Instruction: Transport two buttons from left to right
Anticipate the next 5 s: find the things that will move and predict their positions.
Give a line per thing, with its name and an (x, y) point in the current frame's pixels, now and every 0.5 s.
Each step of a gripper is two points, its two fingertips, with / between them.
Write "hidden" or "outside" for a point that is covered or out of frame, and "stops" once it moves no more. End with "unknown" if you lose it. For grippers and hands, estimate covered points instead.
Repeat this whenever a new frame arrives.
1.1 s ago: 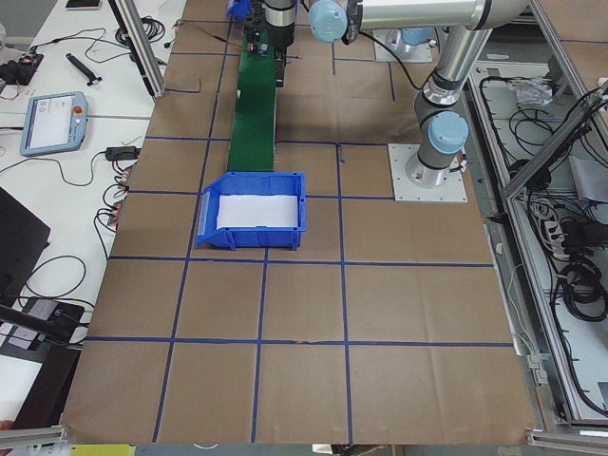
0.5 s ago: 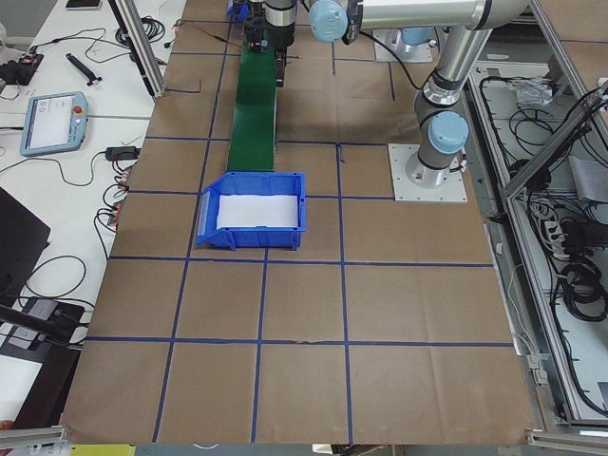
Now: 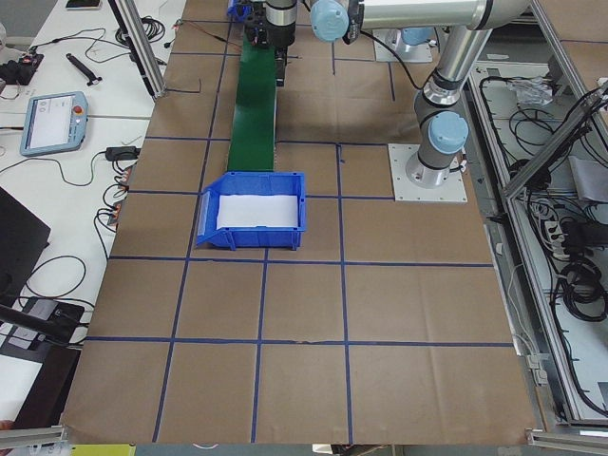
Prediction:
robot's right gripper: (267, 47)/(269, 42) (268, 31)/(269, 25) outside outside outside outside outside (261, 3)/outside (254, 1)/outside outside outside

